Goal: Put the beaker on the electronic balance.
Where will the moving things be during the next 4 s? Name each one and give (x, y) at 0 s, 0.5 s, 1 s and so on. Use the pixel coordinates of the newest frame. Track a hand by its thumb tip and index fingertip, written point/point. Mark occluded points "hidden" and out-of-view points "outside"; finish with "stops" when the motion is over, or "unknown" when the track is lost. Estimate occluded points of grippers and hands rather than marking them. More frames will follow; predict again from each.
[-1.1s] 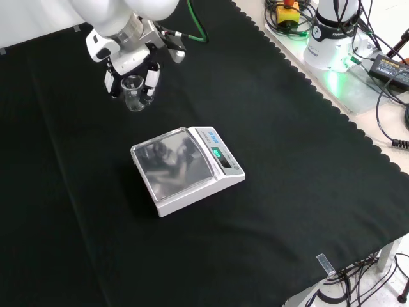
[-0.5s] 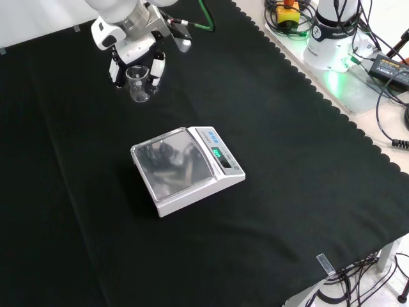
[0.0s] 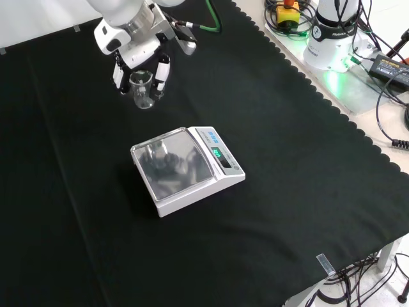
clear glass beaker: (142, 90) (149, 110) (159, 127) (170, 140) (176, 145) (179, 146) (180, 147) (178, 148) (176, 149)
white robot hand: (156, 96)/(127, 91) (164, 115)/(134, 114) (174, 133)/(145, 135) (183, 146)/(157, 150) (189, 149)/(163, 154) (191, 149)/(166, 155) (191, 150)/(166, 157) (195, 151)/(162, 160) (199, 153)/(157, 163)

